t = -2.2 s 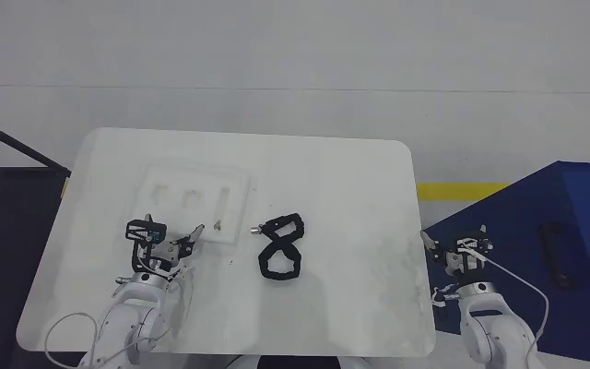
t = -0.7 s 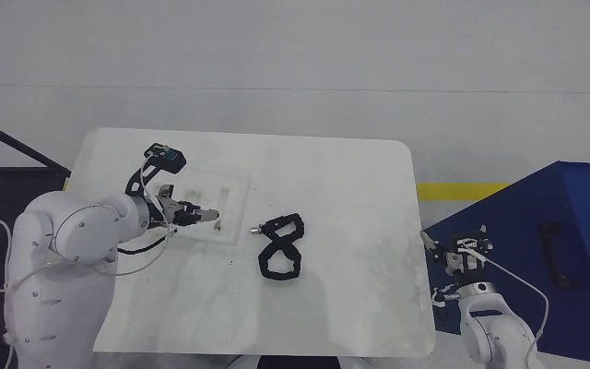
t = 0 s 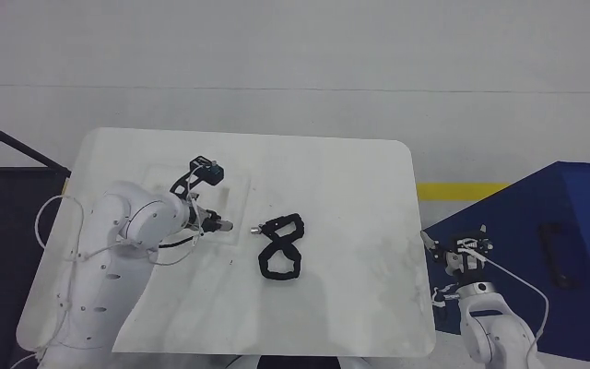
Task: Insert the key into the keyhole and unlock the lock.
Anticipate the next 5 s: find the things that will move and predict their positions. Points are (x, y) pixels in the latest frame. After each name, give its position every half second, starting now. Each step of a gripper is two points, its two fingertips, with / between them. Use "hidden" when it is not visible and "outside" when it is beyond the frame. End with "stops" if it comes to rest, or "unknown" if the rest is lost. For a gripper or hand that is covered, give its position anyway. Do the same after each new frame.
small metal key: hidden hidden hidden hidden hidden (204, 220) (195, 223) (187, 223) (192, 218) (176, 211) (137, 198)
robot's left gripper: (191, 202)/(233, 228) (212, 218)/(226, 228) (213, 221)/(221, 226) (217, 223)/(218, 224) (200, 206)/(200, 206) (203, 219)/(204, 219) (199, 217)/(200, 217) (190, 214)/(190, 214) (185, 217)/(185, 217) (185, 217)/(185, 217) (114, 201)/(113, 201)

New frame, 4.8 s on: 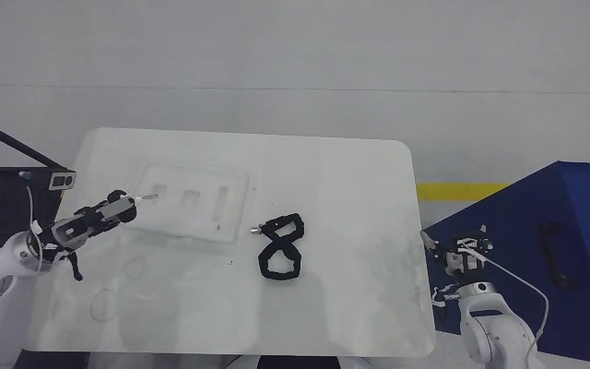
small metal key: (144, 197) (124, 198) (124, 198) (124, 198) (124, 198) (124, 198) (124, 198) (148, 212) (172, 226) (196, 240) (205, 249)
black chain lock: (280, 246) (280, 246) (280, 246) (280, 246) (280, 246) (280, 245) (279, 244) (273, 248) (268, 251) (262, 254) (257, 255)
robot's left gripper: (135, 200)/(135, 200) (114, 201)/(113, 201) (114, 201)/(113, 201) (114, 201)/(113, 201) (114, 201)/(113, 201) (114, 201)/(113, 201) (114, 201)/(113, 201) (114, 201)/(113, 201) (172, 226)/(172, 226) (188, 238)/(188, 238) (199, 248)/(199, 248)
robot's right gripper: (418, 234)/(477, 226) (340, 240)/(393, 207) (293, 241)/(342, 206) (252, 262)/(295, 224) (252, 253)/(282, 227) (264, 242)/(282, 228) (271, 222)/(272, 221) (277, 225)/(278, 224) (256, 246)/(256, 245) (253, 251)/(254, 250) (247, 252)/(248, 251)

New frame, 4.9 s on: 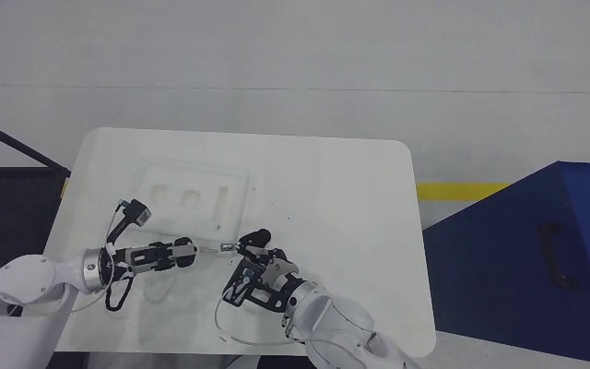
small metal key: (205, 249) (206, 247) (207, 247) (211, 250) (214, 252) (216, 254) (220, 257) (223, 259) (226, 258) (225, 256) (225, 252)
robot's left gripper: (197, 249)/(197, 249) (199, 246)/(199, 246) (199, 245)/(199, 245) (205, 248)/(205, 248) (211, 252)/(211, 252) (212, 257)/(212, 257) (218, 261)/(219, 261) (224, 267)/(224, 267) (226, 264)/(226, 264) (226, 259)/(226, 259) (224, 248)/(224, 249)

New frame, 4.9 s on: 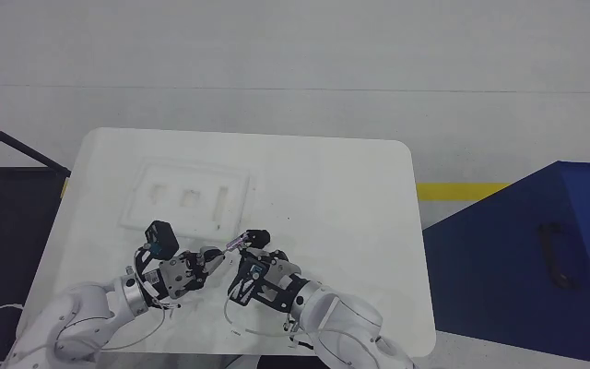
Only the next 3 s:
small metal key: (224, 253) (227, 250) (227, 254) (222, 255) (227, 254) (234, 255) (231, 275)
black chain lock: (258, 254) (260, 253) (260, 255) (258, 254) (267, 252) (281, 251) (281, 255)
robot's left gripper: (225, 254)/(225, 254) (225, 250)/(225, 250) (225, 254)/(226, 255) (223, 255)/(223, 256) (223, 252)/(224, 252) (242, 252)/(242, 252) (219, 229)/(248, 276)
robot's right gripper: (247, 256)/(247, 255) (249, 253)/(250, 252) (248, 254)/(249, 253) (249, 254)/(250, 253) (258, 246)/(259, 245) (306, 238)/(308, 237) (310, 241)/(311, 240)

